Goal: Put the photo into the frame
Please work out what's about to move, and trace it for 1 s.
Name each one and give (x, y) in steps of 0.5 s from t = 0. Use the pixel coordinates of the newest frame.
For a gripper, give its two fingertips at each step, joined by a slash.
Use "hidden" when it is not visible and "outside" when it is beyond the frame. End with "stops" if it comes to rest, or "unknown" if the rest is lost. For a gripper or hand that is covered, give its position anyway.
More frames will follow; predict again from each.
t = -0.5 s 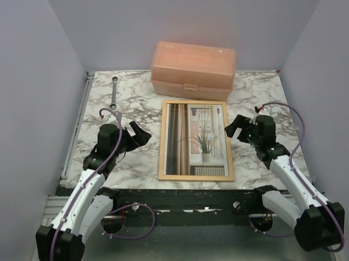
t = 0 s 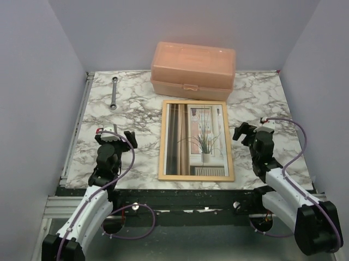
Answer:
robot's left gripper: (113, 134)/(132, 131) (105, 123)/(125, 120) (102, 118)/(122, 115)
robot's right gripper: (237, 128)/(255, 132) (237, 124)/(254, 128) (239, 120)/(257, 124)

